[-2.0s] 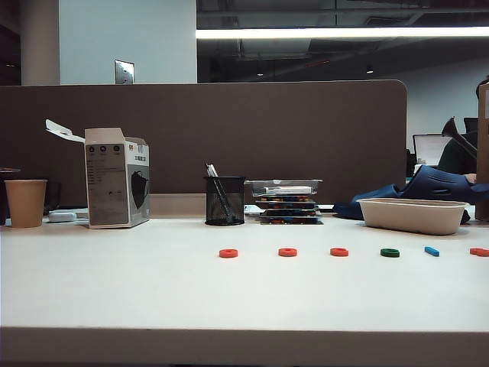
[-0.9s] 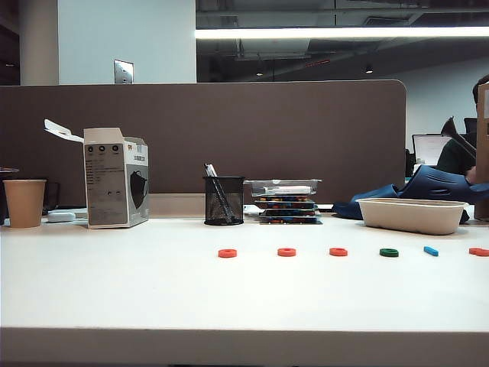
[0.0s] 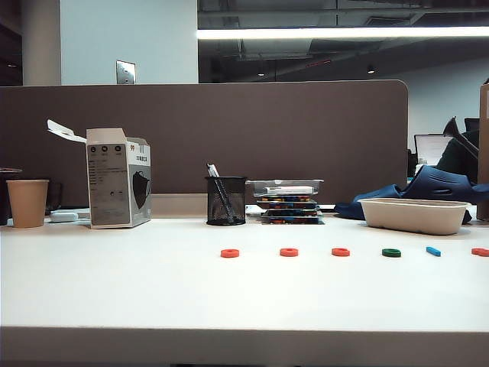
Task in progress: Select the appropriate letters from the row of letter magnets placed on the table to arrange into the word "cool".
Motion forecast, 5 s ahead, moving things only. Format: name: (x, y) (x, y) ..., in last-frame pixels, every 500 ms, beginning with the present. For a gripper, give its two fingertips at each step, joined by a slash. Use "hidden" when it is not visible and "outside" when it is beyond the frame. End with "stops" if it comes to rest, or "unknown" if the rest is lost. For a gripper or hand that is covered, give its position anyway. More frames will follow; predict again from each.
robot's right gripper: outside outside outside outside outside outside outside (426, 23)/(429, 24) (331, 139)/(362, 141) (321, 220)/(354, 220) (323, 244)/(357, 243)

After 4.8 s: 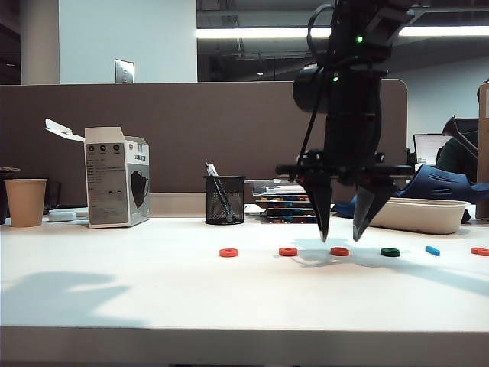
red letter c magnet: (339, 252) (339, 252) (339, 252) (339, 252) (338, 252) (337, 252) (337, 251) (330, 226) (345, 164) (328, 188) (324, 248)
robot's right gripper: (323, 238)/(355, 238) (322, 251)/(355, 251) (319, 249)/(350, 249) (323, 250)/(350, 250) (325, 251)/(346, 251) (327, 251)/(344, 251) (327, 250)/(343, 250) (319, 226)/(335, 226) (331, 166)/(348, 167) (332, 165)/(352, 166) (310, 246)/(332, 249)

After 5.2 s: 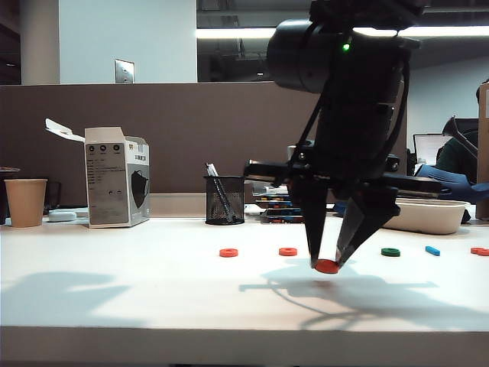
red letter c magnet: (327, 266) (322, 269) (322, 280) stops
robot's right gripper: (313, 260)/(336, 262) (310, 263)/(332, 265) (304, 264)/(343, 267) (278, 181)/(284, 181) (298, 217)/(301, 218) (285, 232)/(288, 233) (288, 239)/(291, 240) (290, 245)/(293, 246) (291, 246)/(294, 248) (300, 251)/(303, 252) (293, 218)/(296, 219)

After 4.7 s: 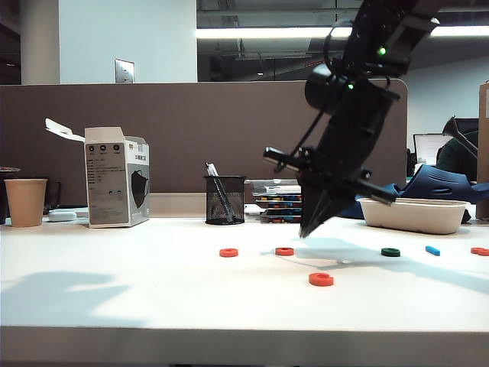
red letter o magnet: (284, 252) (284, 252) (284, 252) (289, 252) (307, 256) (337, 265) (364, 275) (373, 278) (380, 280) (382, 279) (384, 278)
robot's right gripper: (300, 234)/(303, 235) (287, 219)/(290, 220) (283, 239)/(286, 240) (284, 247)/(287, 248) (305, 254)/(309, 255) (346, 271)/(350, 271) (376, 288)/(380, 288) (389, 288)/(393, 288) (388, 286)/(393, 287) (383, 274)/(387, 275) (373, 262)/(377, 263)

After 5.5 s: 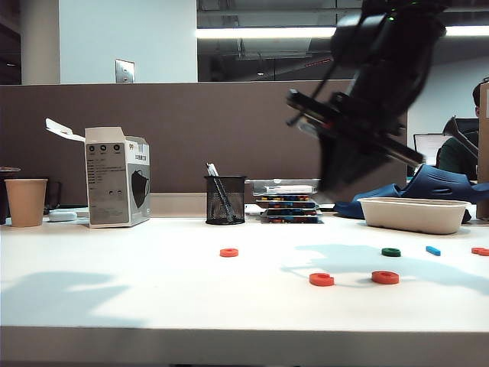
red letter o magnet: (228, 253) (228, 253) (228, 253) (228, 253) (240, 253) (271, 255) (340, 257) (402, 264) (434, 274) (426, 271) (410, 264)
robot's right gripper: (315, 201)/(318, 203) (250, 213)/(253, 215) (224, 224)/(227, 226) (228, 238)/(231, 240) (232, 249)/(235, 250) (272, 254)/(275, 254) (340, 256)/(343, 257) (399, 257)/(402, 257) (443, 274)/(447, 274) (442, 252)/(446, 252) (404, 224)/(408, 224)

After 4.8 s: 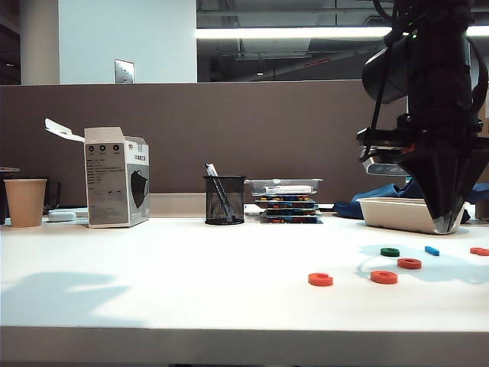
red letter o magnet: (410, 264) (410, 264) (410, 264) (410, 264) (413, 266) (437, 276) (450, 280) (451, 272) (445, 273) (446, 278) (446, 278)
robot's right gripper: (442, 230)/(446, 230) (414, 257)/(417, 257) (414, 259)/(418, 259) (411, 259)/(415, 259) (414, 270)/(418, 270) (439, 280)/(443, 280) (449, 277)/(453, 277) (455, 272)/(459, 272) (451, 263)/(455, 263) (434, 229)/(438, 230) (413, 202)/(438, 199)

